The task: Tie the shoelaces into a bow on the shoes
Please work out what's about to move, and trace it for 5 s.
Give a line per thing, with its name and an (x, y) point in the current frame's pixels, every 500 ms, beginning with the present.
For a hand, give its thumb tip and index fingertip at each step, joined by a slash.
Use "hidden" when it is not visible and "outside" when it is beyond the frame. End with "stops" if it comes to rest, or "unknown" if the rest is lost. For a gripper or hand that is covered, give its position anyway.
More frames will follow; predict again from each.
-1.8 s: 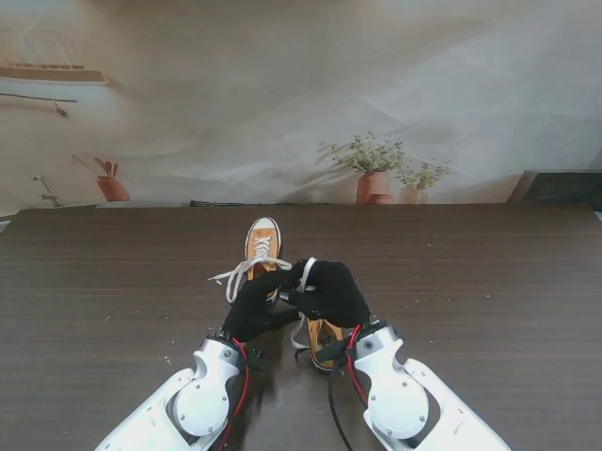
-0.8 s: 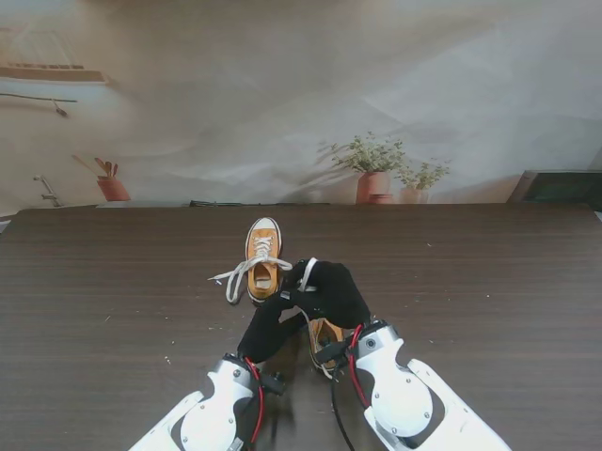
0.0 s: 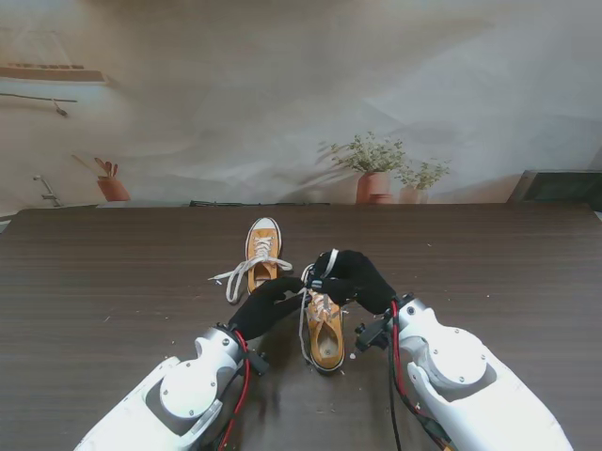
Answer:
white shoelace: (317, 302) (319, 300) (321, 298) (322, 298) (320, 301) (316, 302) (310, 300) (305, 296) stops
left gloved robot hand: (306, 298)/(305, 285) (306, 297)/(304, 285) (307, 297)/(303, 286) (308, 298)/(305, 290) (312, 306)/(313, 301) (312, 314)/(314, 303) (300, 310)/(302, 289) (287, 301)/(291, 281) (289, 300)/(291, 283) (292, 300)/(290, 286) (279, 302)/(278, 287)
right gloved robot hand: (311, 284)/(312, 275) (316, 279)/(317, 270) (320, 274)/(322, 265) (321, 272)/(324, 264) (314, 279)/(316, 270) (300, 294)/(302, 285) (287, 311)/(290, 300) (281, 314)/(285, 302) (283, 317)/(286, 303) (284, 320)/(286, 304) (294, 311)/(292, 302)

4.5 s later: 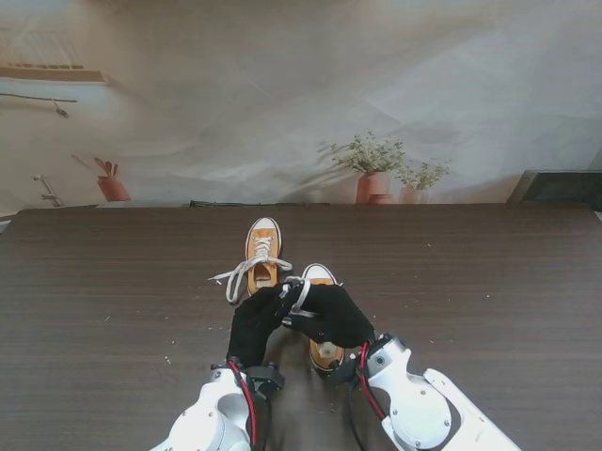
white shoelace: (303, 300) (302, 299) (303, 298) (306, 298) (309, 299) (312, 301) (314, 303) (316, 305) stops
left gloved robot hand: (292, 300)/(290, 286) (279, 302)/(277, 287) (270, 302)/(270, 287) (268, 300)/(269, 287) (272, 302)/(275, 287) (283, 308)/(287, 289) (294, 314)/(300, 291) (301, 319)/(304, 298) (305, 326)/(304, 300) (305, 327)/(304, 303) (304, 325)/(304, 306)
right gloved robot hand: (284, 320)/(286, 304) (295, 310)/(293, 302) (304, 302)/(298, 296) (311, 298)/(305, 289) (314, 297)/(310, 288) (311, 298)/(308, 291) (309, 300)/(306, 293) (308, 303)/(305, 296) (305, 306)/(303, 298) (306, 303)/(302, 297) (307, 300)/(303, 296)

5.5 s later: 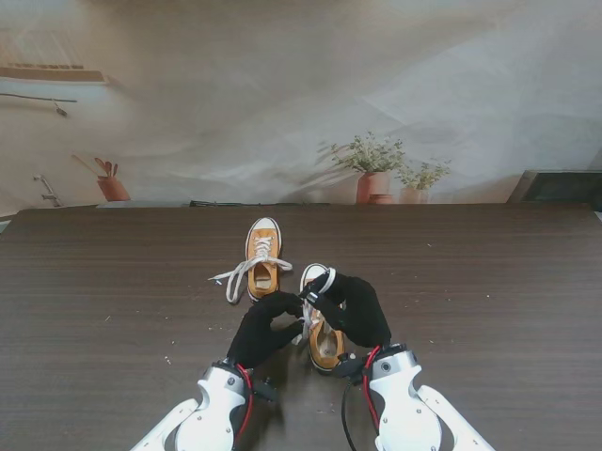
white shoelace: (314, 309) (311, 311) (310, 312) (308, 313) (304, 312) (304, 312) (308, 314) (313, 316) (317, 318) (319, 320) (322, 322)
left gloved robot hand: (303, 324)/(304, 308) (291, 321)/(294, 314) (279, 320)/(278, 310) (265, 317)/(263, 308) (244, 315)/(241, 308) (220, 314)/(216, 306) (206, 313)/(198, 302) (191, 313)/(180, 298) (189, 318)/(177, 299) (208, 331)/(200, 308) (226, 345)/(222, 318)
right gloved robot hand: (308, 296)/(303, 294) (309, 300)/(306, 296) (317, 302)/(318, 296) (330, 303)/(334, 296) (352, 301)/(354, 294) (372, 301)/(376, 293) (388, 305)/(394, 297) (405, 309)/(412, 300) (407, 316)/(415, 304) (384, 331)/(394, 310) (362, 346)/(372, 317)

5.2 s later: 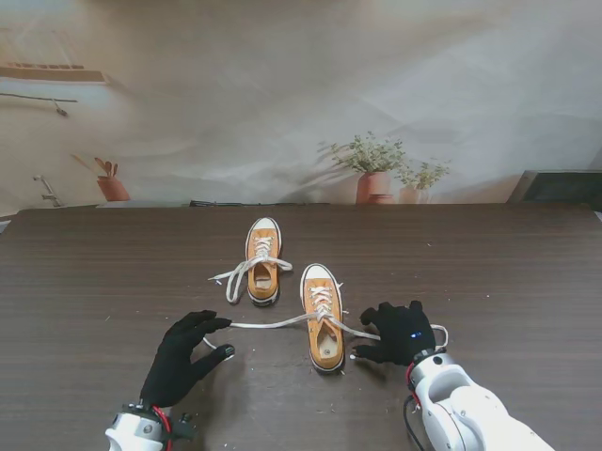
left gloved robot hand: (233, 350)/(231, 322) (237, 352)/(236, 326) (234, 350)/(233, 325) (237, 350)/(236, 326) (263, 328)/(257, 306) (289, 318)/(285, 289) (293, 318)/(293, 291) (296, 318)/(301, 293) (300, 318)/(307, 295) (301, 317)/(309, 297) (298, 315)/(304, 299)
right gloved robot hand: (353, 352)/(363, 319) (348, 346)/(351, 319) (351, 325)/(356, 318) (349, 311)/(355, 305) (349, 321)/(356, 314) (348, 324)/(354, 318) stops

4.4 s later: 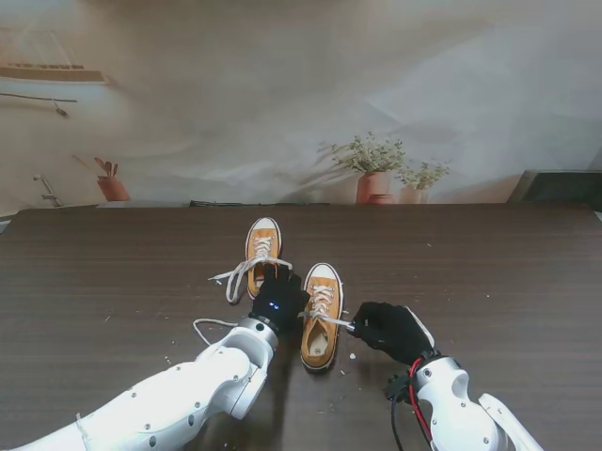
left gloved robot hand: (302, 318)/(309, 296) (298, 316)/(305, 301) (300, 312)/(303, 293) (300, 316)/(301, 295) (299, 317)/(298, 294) (297, 314)/(293, 290) (306, 309)/(300, 293) (305, 309)/(300, 296) (291, 305)/(287, 294) (280, 311)/(275, 300) (268, 320)/(264, 309)
right gloved robot hand: (348, 328)/(354, 321) (347, 328)/(353, 321) (345, 329)/(351, 322) (344, 330)/(350, 323) (342, 331)/(348, 325) (340, 334)/(346, 326) (339, 335)/(344, 328) (338, 336)/(343, 329) (351, 329)/(356, 319) (370, 321)/(373, 312) (379, 323)/(382, 314)

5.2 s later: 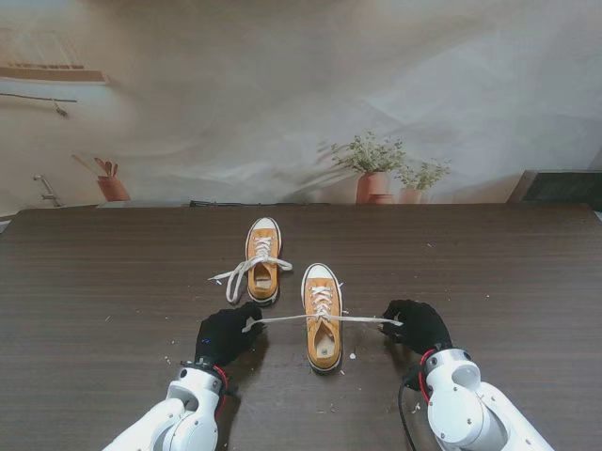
left gloved robot hand: (262, 324)/(261, 313) (270, 322)/(269, 310) (274, 319)/(275, 303) (273, 320)/(274, 305) (277, 321)/(279, 308) (277, 321)/(278, 309) (286, 321)/(290, 303) (305, 320)/(312, 296) (325, 321)/(329, 296) (337, 324)/(333, 303) (341, 325)/(331, 312)
right gloved robot hand: (380, 326)/(384, 317) (381, 316)/(368, 306) (375, 335)/(367, 349) (357, 336)/(341, 339) (374, 345)/(361, 357) (374, 351)/(368, 335) (374, 340)/(360, 312) (368, 334)/(350, 304) (360, 331)/(340, 303) (355, 327)/(334, 300) (355, 324)/(336, 298)

